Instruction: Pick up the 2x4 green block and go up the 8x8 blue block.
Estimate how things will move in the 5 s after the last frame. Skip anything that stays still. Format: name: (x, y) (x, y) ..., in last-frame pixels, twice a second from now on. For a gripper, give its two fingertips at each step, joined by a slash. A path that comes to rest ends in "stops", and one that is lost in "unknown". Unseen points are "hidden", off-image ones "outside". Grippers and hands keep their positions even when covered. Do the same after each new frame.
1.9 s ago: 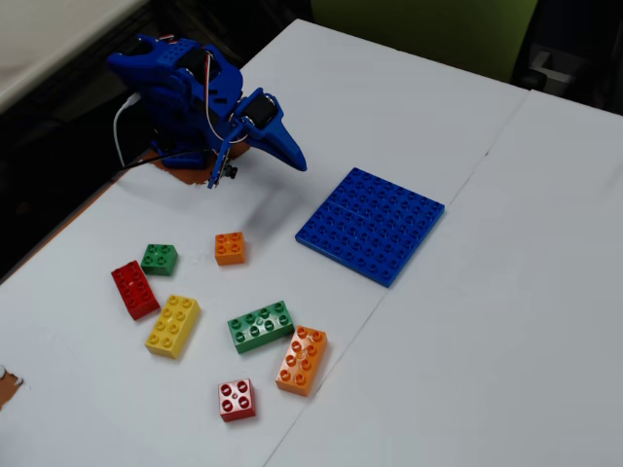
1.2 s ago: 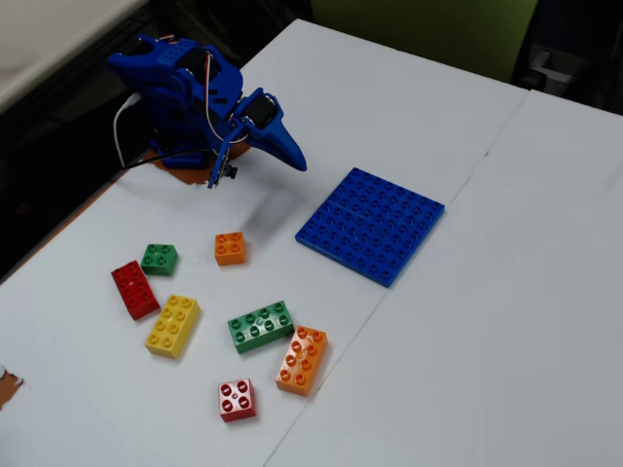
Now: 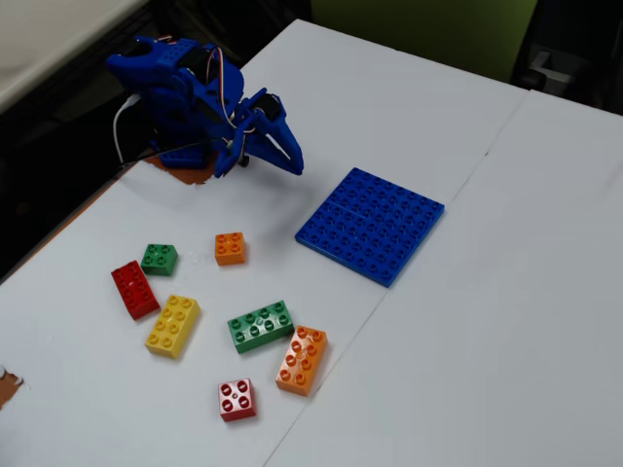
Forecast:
green 2x4 block: (261, 327) (261, 327) (261, 327) (261, 327) (261, 327) (261, 327) (261, 327) (261, 327) (261, 327) (257, 323) (249, 315)
gripper: (300, 183)/(300, 183) (293, 190)/(295, 187) (283, 162)/(285, 158) (271, 230)/(267, 215) (272, 293)/(270, 261) (268, 329)/(262, 297) (273, 342)/(268, 314) (270, 345)/(266, 319) (268, 347)/(265, 322) (264, 353)/(263, 331) (256, 334)/(260, 315)

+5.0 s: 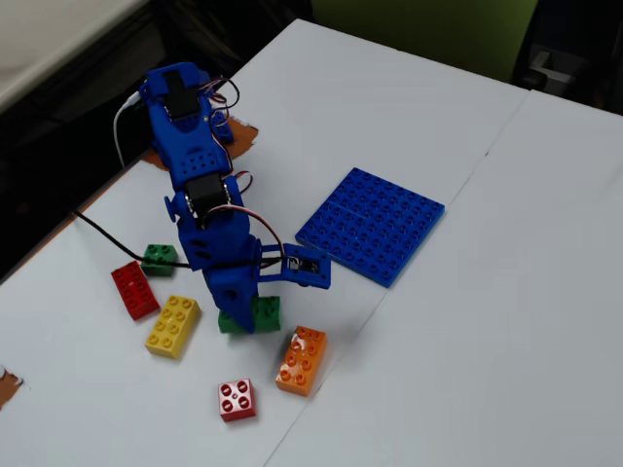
green 2x4 block: (249, 315) (255, 186) (317, 104) (392, 116) (398, 163) (378, 169) (368, 175) (361, 176) (359, 179) stops
gripper: (256, 334)/(260, 315) (237, 207)/(248, 191) (310, 112)/(326, 97) (398, 139)/(412, 122) (389, 182)/(404, 166) (375, 188)/(389, 172) (366, 191)/(378, 175) (357, 193)/(371, 177) (355, 196)/(369, 180) stops

